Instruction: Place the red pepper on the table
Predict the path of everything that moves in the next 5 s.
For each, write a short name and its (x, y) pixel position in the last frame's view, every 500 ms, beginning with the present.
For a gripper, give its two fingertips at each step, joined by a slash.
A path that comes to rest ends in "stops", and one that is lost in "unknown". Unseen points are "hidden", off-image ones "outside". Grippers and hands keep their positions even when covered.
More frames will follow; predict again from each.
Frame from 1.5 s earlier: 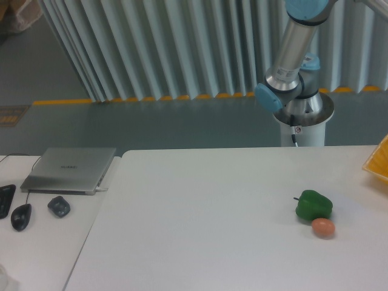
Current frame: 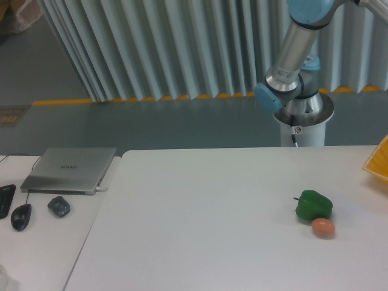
red bell pepper: hidden hidden hidden hidden hidden (387, 189) (366, 215) (355, 229) (351, 229) stops
gripper: outside outside outside outside outside outside (380, 223)/(363, 208) (377, 229)/(357, 211) (379, 226)/(353, 204) (366, 213)/(341, 191) (372, 204)/(353, 178)

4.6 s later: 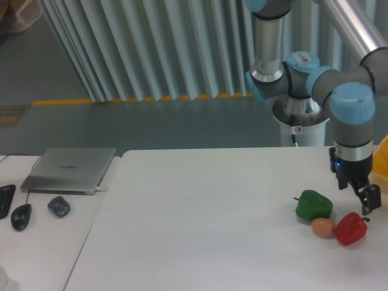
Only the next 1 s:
gripper: (365, 211)/(342, 188) (371, 204)/(352, 178) (373, 206)/(356, 179)

